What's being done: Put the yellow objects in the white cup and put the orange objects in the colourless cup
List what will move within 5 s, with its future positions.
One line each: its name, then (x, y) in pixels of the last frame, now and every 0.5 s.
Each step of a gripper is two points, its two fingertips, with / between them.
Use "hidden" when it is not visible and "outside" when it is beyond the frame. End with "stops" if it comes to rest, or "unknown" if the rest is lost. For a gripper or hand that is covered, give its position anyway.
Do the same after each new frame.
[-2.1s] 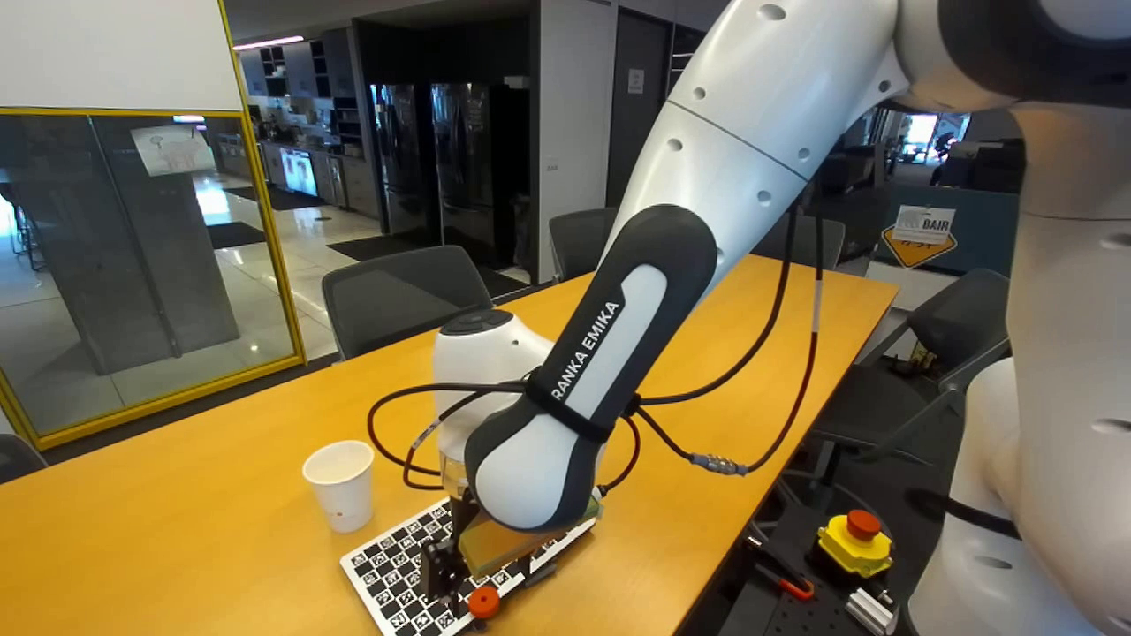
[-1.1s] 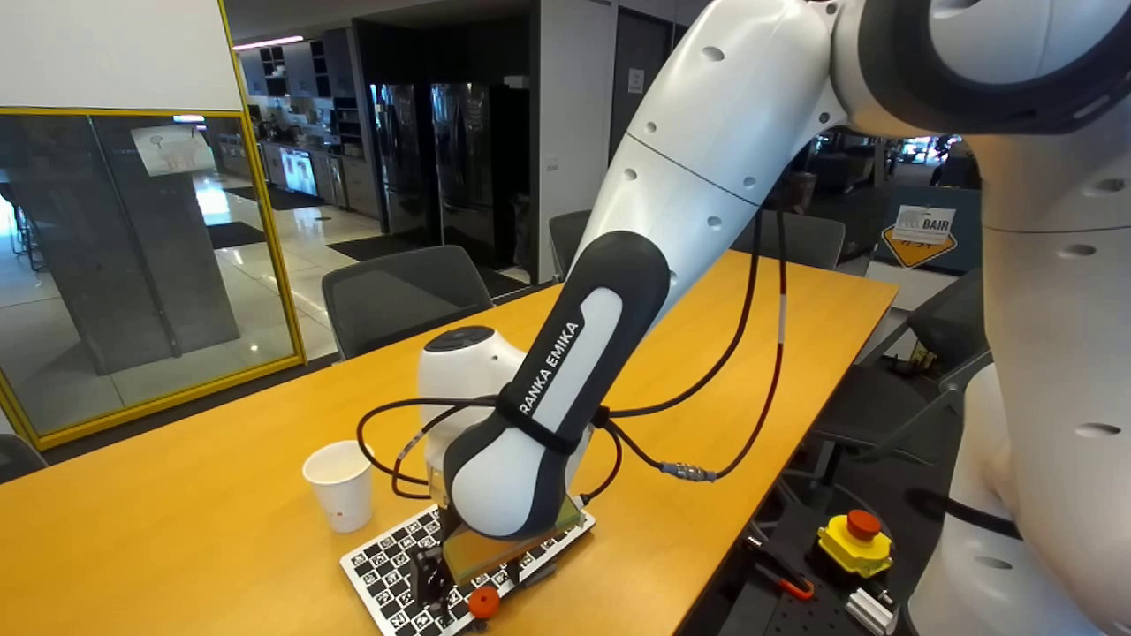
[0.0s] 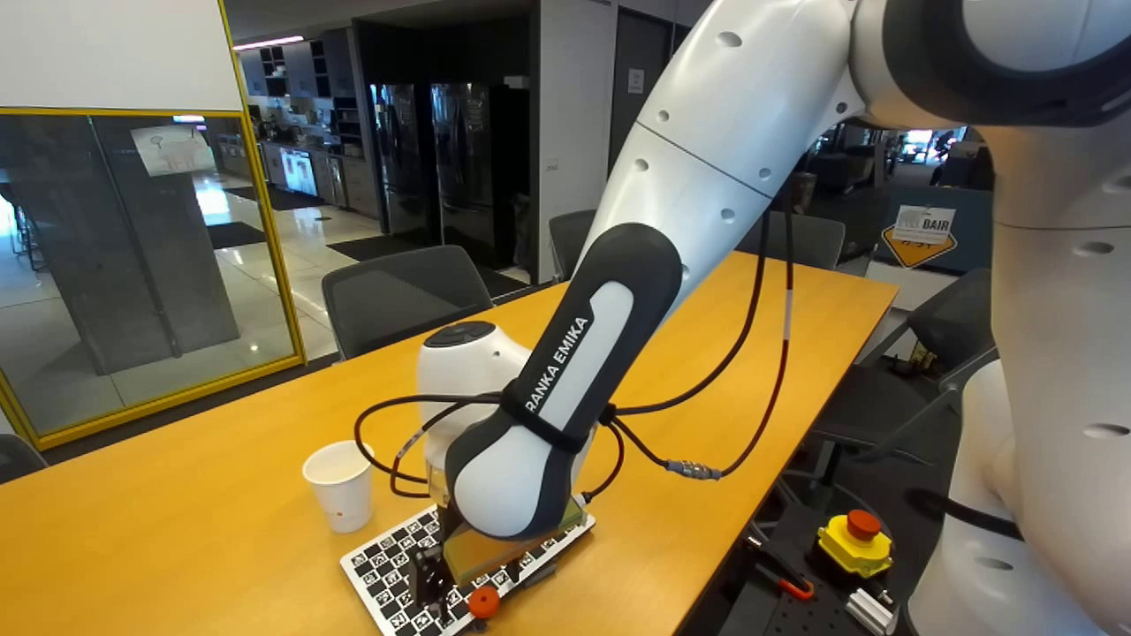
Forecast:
orange disc: (484, 602) (484, 602) (486, 600) (484, 569) (475, 487) (466, 419) (461, 413) (466, 443) (467, 456) (467, 458) hidden
gripper: (509, 578)/(445, 615) (511, 581)/(450, 617) (497, 591)/(468, 608) (499, 569)/(471, 584) (485, 471)/(459, 482) (479, 410)/(455, 418) (472, 409)/(450, 417) (475, 405)/(442, 418) (478, 399)/(427, 417) (480, 447)/(419, 474) (500, 536)/(431, 579)

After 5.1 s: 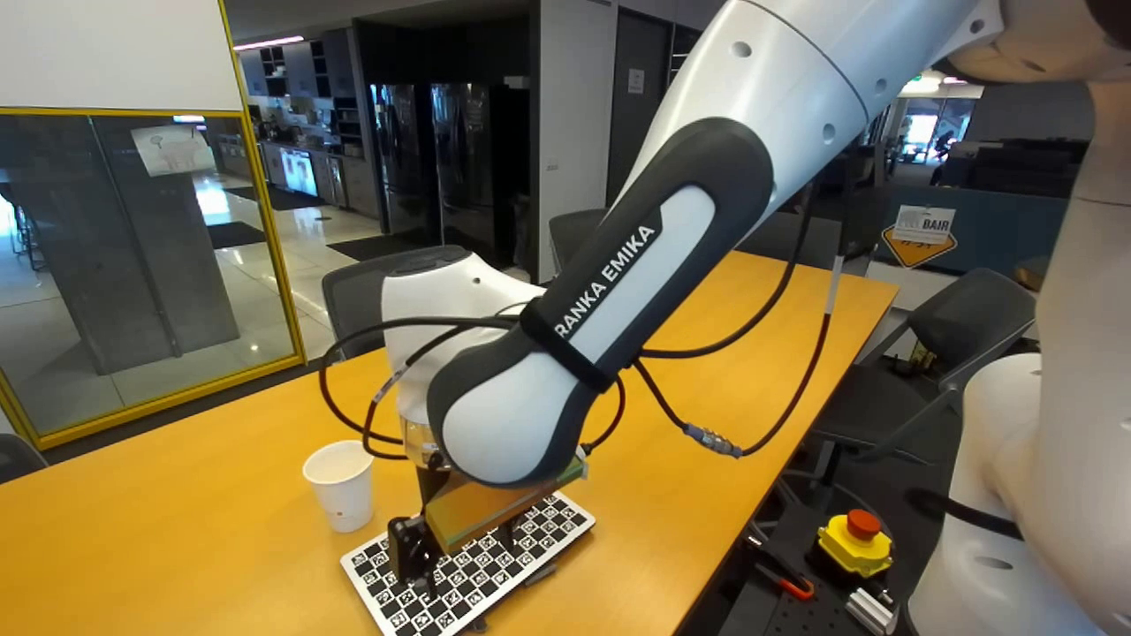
orange disc: hidden hidden hidden hidden hidden hidden hidden hidden (486, 622) (477, 519) (468, 428)
gripper: (502, 544)/(433, 589) (522, 585)/(455, 631) (519, 612)/outside (510, 631)/outside outside outside outside outside (502, 618)/outside (488, 511)/(459, 528) (484, 421)/(458, 433)

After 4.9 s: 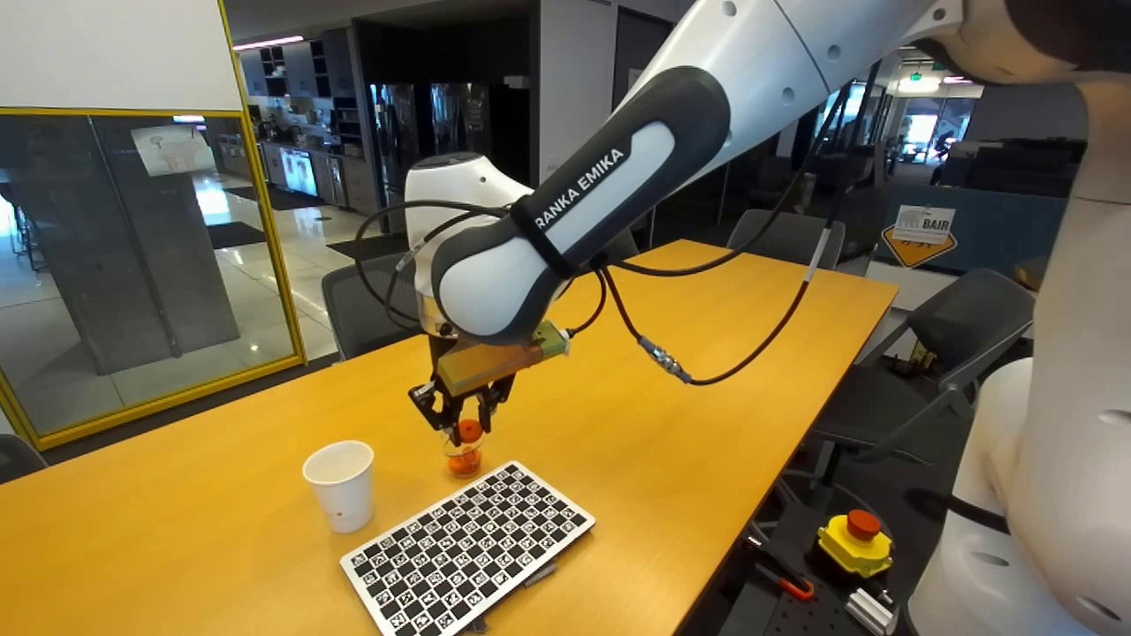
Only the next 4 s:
orange disc: (468, 429) (464, 420) (460, 411) (456, 430) (452, 450) stops
gripper: (484, 428)/(458, 440) (481, 409)/(458, 420) (473, 408)/(452, 418) (475, 405)/(446, 420) (483, 398)/(436, 421) (507, 402)/(459, 433) (591, 429)/(548, 471) (696, 397)/(662, 444) (758, 360)/(733, 403)

